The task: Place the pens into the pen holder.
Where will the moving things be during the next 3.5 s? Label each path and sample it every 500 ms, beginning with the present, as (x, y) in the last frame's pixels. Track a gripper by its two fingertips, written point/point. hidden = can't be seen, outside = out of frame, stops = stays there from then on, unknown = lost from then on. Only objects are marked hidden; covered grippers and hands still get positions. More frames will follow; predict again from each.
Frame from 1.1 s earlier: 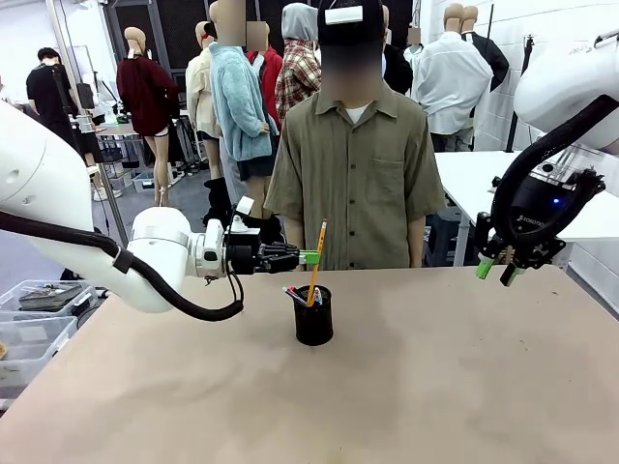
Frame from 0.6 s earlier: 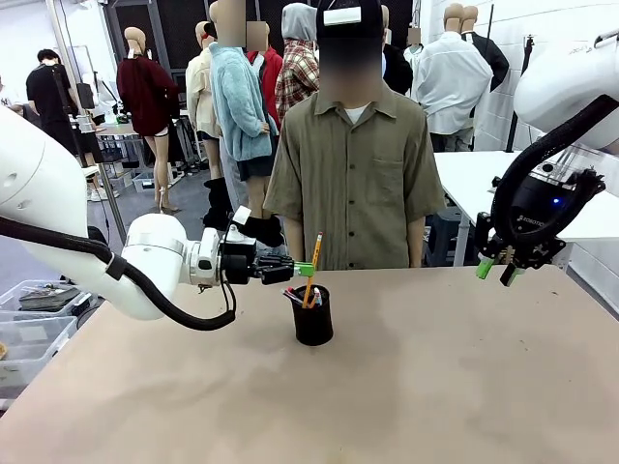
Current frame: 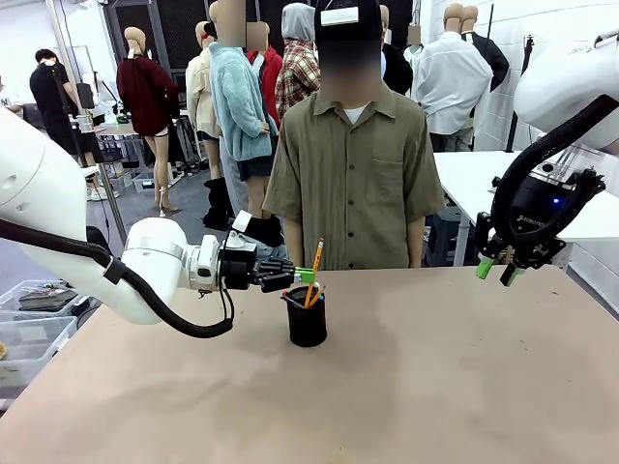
orange pencil: (312, 282) (311, 293) (310, 303) (309, 311) stops
robot's left gripper: (314, 278)/(314, 277) (314, 278)/(314, 276) (313, 285)/(313, 284) (312, 288)/(312, 279) (273, 269)/(272, 261) (194, 288)/(186, 281) (166, 302)/(150, 296) (162, 294)/(132, 284)

